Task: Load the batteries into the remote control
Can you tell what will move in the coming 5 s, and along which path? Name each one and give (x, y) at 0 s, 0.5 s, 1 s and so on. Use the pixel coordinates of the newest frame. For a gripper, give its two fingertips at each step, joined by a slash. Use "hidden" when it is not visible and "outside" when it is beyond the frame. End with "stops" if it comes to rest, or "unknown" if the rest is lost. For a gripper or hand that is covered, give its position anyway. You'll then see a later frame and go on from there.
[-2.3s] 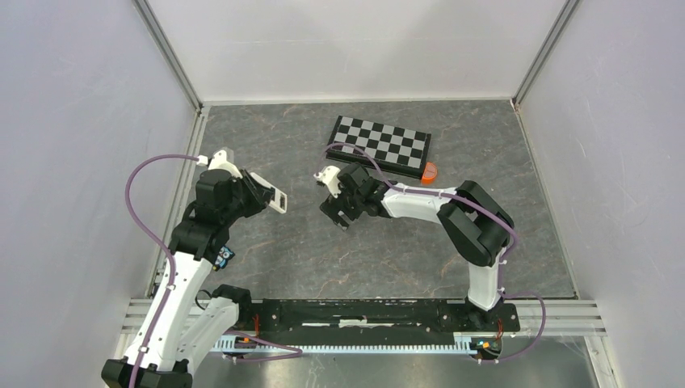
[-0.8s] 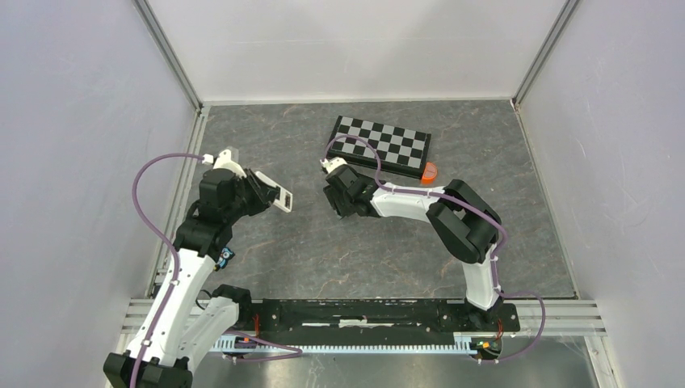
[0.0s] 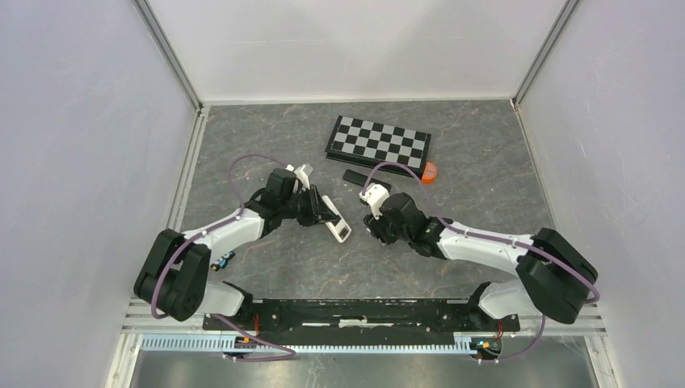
white and red remote control: (335, 220) (340, 220) (344, 218) (344, 218) (345, 219) (345, 220) (344, 224) (344, 229) (342, 228) (344, 231) (347, 235)
robot's left gripper: (333, 219)/(336, 218) (340, 223)/(343, 222) (343, 217)/(345, 216) (343, 219)/(346, 218) (344, 219)/(346, 218) (345, 221)/(347, 220) (345, 223)/(347, 222) (344, 229)/(347, 228) (343, 227)/(346, 226) (346, 233)/(348, 232) (346, 236)/(349, 236)
robot's right gripper: (373, 231)/(383, 221) (366, 236)/(374, 225) (360, 236)/(368, 225) (358, 236)/(366, 225) (357, 237)/(365, 226) (357, 238)/(364, 227) (356, 241)/(363, 230) (355, 246)/(361, 236) (351, 244)/(360, 234) (348, 248)/(361, 234) (353, 246)/(371, 232)

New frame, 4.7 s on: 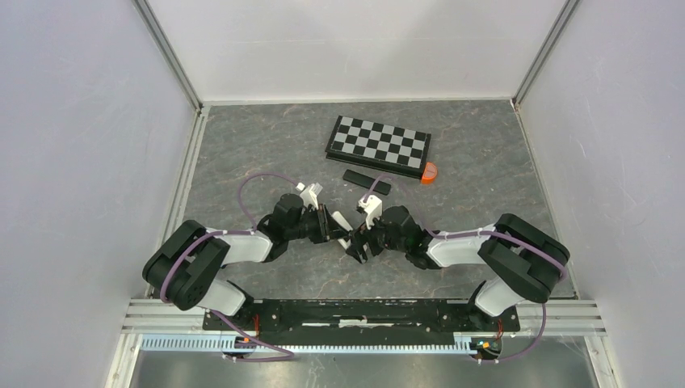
white and red remote control: (346, 234) (349, 237) (348, 237) (347, 238) (343, 236) (340, 230) (339, 221) (341, 207) (346, 200) stops
robot's left gripper: (346, 235)/(349, 234) (346, 236)/(349, 236) (346, 237)/(349, 236) (346, 238)/(349, 238) (344, 236)/(347, 235) (340, 233)/(342, 232) (339, 220)/(341, 218) (342, 204)/(343, 202) (349, 198)/(350, 196) stops
robot's right gripper: (347, 249)/(364, 232) (360, 242)/(377, 234) (363, 251)/(373, 253) (360, 251)/(366, 253) (355, 247)/(363, 249) (355, 242)/(363, 245) (354, 228)/(361, 230) (356, 209)/(359, 211) (360, 204)/(362, 204) (371, 220)/(379, 205) (364, 222)/(369, 209)

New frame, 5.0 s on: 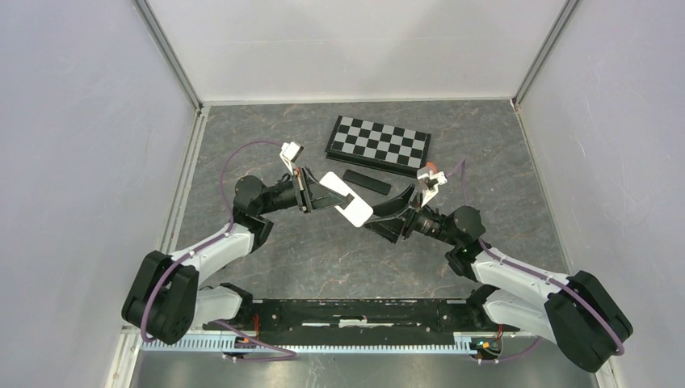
white and red remote control: (347, 199) (346, 198) (344, 193) (349, 210) (349, 222) (348, 221) hidden hidden hidden hidden (363, 213)
robot's left gripper: (347, 198)/(347, 198) (347, 198)/(347, 198) (348, 194)/(347, 195) (353, 206)/(353, 207) (352, 221)/(353, 223) (351, 222)/(352, 224) (321, 198)/(340, 204) (266, 201)/(294, 195) (261, 201)/(290, 194) (260, 199)/(290, 192) (240, 190)/(271, 186)
robot's right gripper: (364, 222)/(368, 209) (362, 217)/(365, 208) (351, 209)/(353, 207) (350, 216)/(356, 206) (351, 233)/(351, 215) (352, 236)/(352, 235) (359, 216)/(360, 213) (374, 209)/(377, 206) (374, 216)/(378, 207) (355, 231)/(368, 210) (424, 172)/(462, 160)

